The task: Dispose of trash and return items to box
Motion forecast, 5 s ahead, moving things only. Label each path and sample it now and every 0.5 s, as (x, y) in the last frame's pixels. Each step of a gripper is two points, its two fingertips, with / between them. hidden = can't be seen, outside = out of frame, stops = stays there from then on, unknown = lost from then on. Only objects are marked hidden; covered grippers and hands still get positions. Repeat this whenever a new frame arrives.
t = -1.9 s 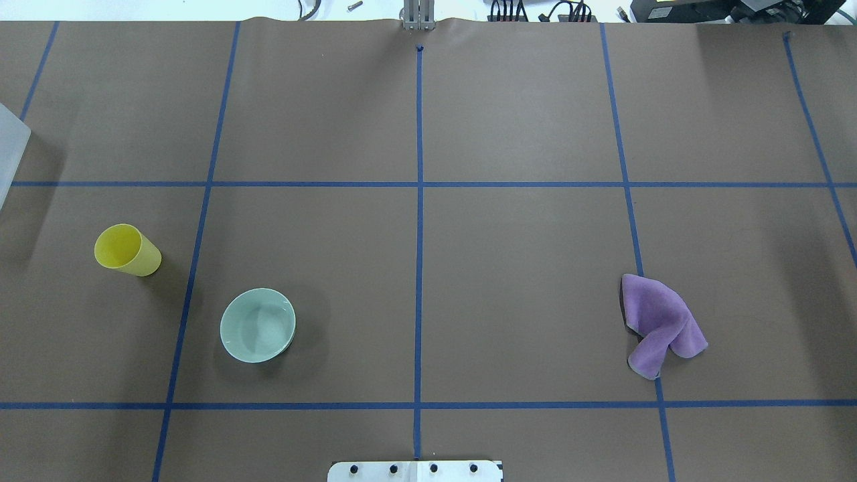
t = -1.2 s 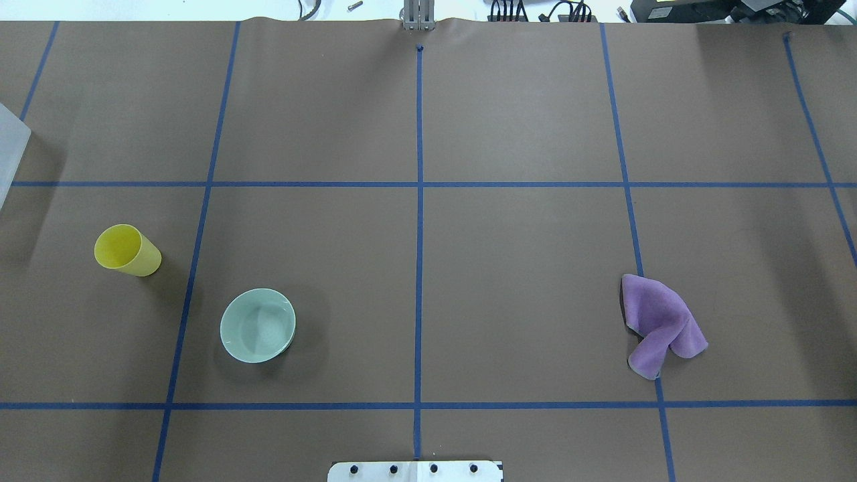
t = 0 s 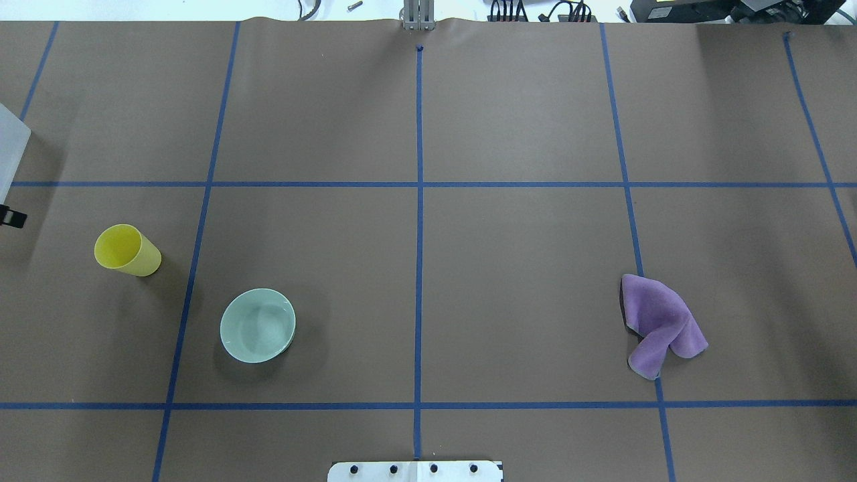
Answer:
yellow cup: (127, 250) (127, 250) (127, 249) (132, 249) (73, 221) hidden hidden hidden hidden hidden hidden
robot's left gripper: outside/(24, 221) (53, 232)/(97, 240) (89, 228)/(119, 234) (119, 241)/(122, 242) (71, 221)/(72, 221) outside outside outside outside outside outside
robot's right gripper: outside outside outside outside outside outside stops

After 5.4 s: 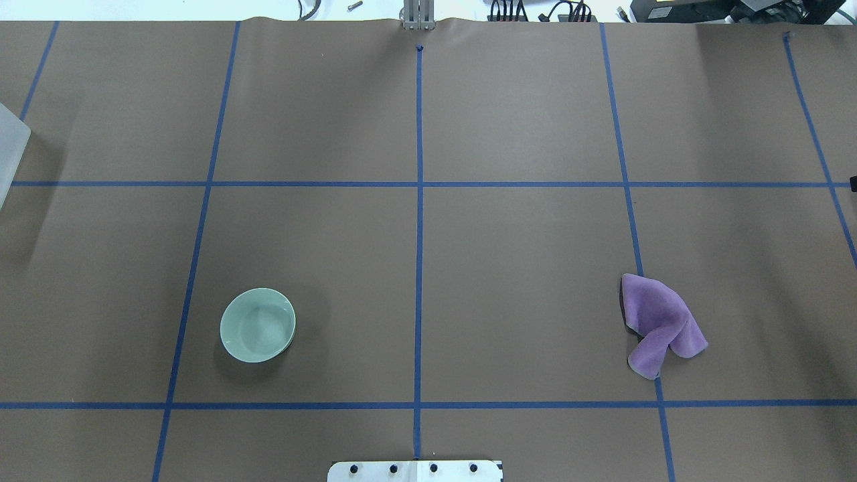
mint green bowl: (257, 325) (257, 325) (257, 325) (257, 325) (257, 325) (260, 325) (257, 310) (246, 279) (211, 233) (53, 149) hidden
robot's left gripper: outside (84, 216)/(140, 214) (194, 294)/(247, 293) (223, 321)/(272, 322) (218, 320)/(266, 321) (219, 322)/(265, 323) (240, 318)/(261, 319) (225, 288)/(226, 288) (176, 234)/(177, 234) (8, 147)/(9, 147) outside

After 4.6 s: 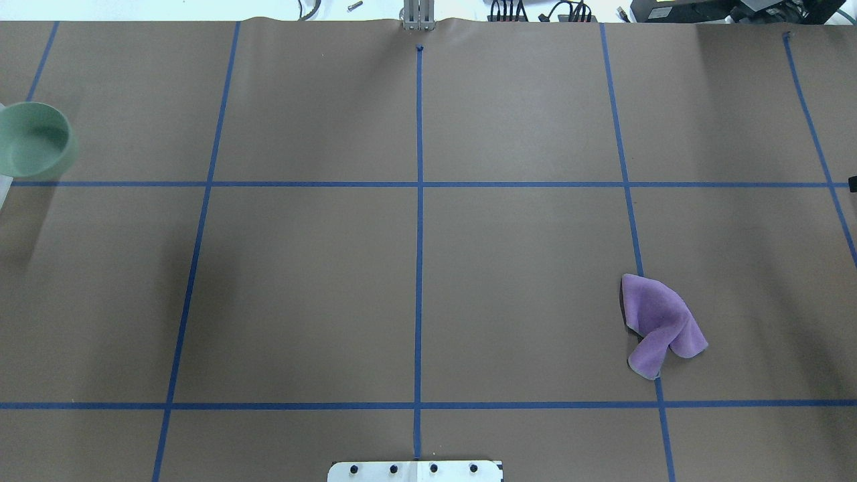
robot's right gripper: (850, 185)/outside (847, 186)/outside (842, 183)/outside (840, 182)/outside (840, 182)/outside (839, 182)/outside (832, 174)/outside (776, 184)/(833, 188) (723, 214)/(780, 219) (661, 262)/(718, 269) (652, 299)/(708, 304)

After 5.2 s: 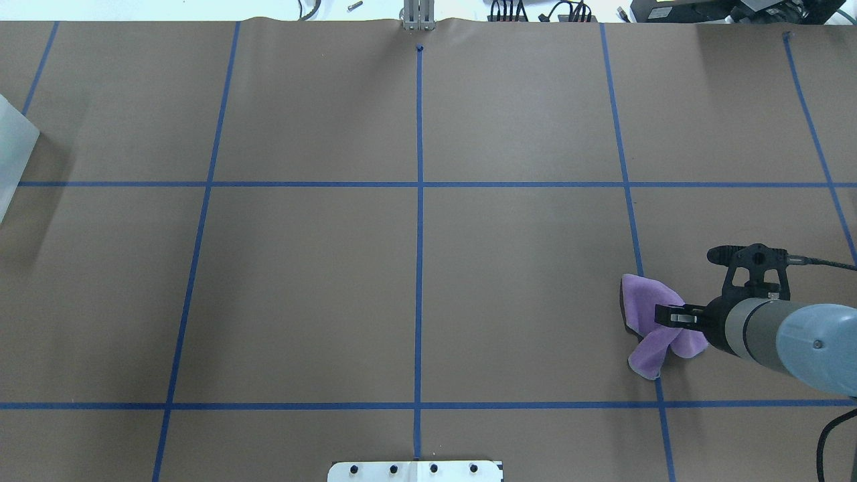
purple cloth: (660, 321) (659, 319) (666, 301) (760, 252) hidden hidden hidden hidden hidden hidden hidden
robot's right gripper: (659, 308)/(712, 313) (670, 321)/(681, 322) (688, 301)/(691, 301) (789, 240)/(791, 240) outside outside outside outside outside outside outside

